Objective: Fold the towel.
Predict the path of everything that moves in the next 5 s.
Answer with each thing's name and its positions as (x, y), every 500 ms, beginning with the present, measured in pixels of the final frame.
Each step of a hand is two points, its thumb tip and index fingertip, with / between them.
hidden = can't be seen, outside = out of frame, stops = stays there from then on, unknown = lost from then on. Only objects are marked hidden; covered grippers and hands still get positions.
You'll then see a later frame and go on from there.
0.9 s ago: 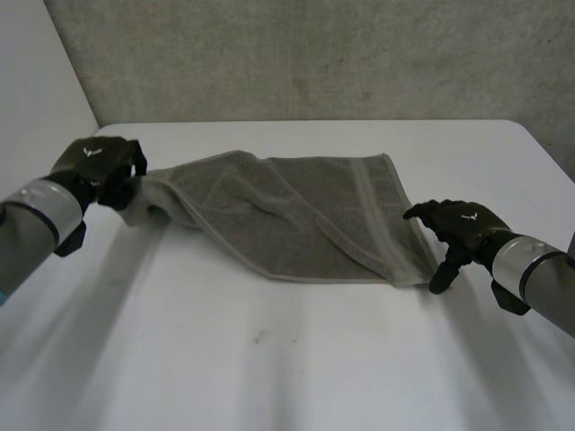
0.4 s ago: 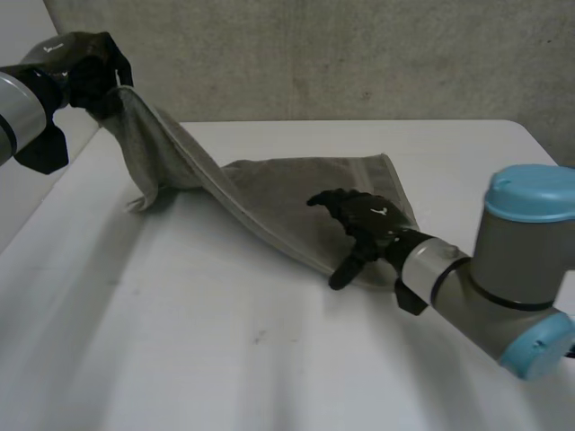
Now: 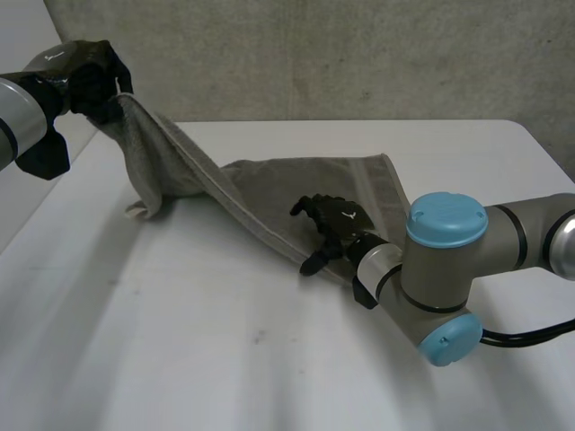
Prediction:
gray towel: (274, 199) (274, 208) (273, 208) (268, 207) (262, 205) (270, 215) (302, 242) (309, 259) (310, 224) (307, 228) (304, 232)
left robot hand: (117, 110)/(128, 95) (99, 150)/(110, 135) (95, 147)/(107, 132) (93, 151)/(103, 136) (90, 155)/(100, 141) (100, 204)/(111, 192) (94, 283)/(110, 269) (119, 265)/(139, 251) (151, 194)/(165, 180) (152, 217)/(171, 181) (153, 239)/(177, 182)
right robot hand: (305, 271)/(292, 214) (409, 259)/(399, 228) (367, 289)/(349, 225) (390, 273)/(377, 233) (413, 256)/(405, 240) (445, 229)/(434, 219) (535, 218)/(517, 215) (501, 229)/(481, 215) (459, 179)/(446, 163) (467, 204)/(454, 188) (474, 229)/(463, 213)

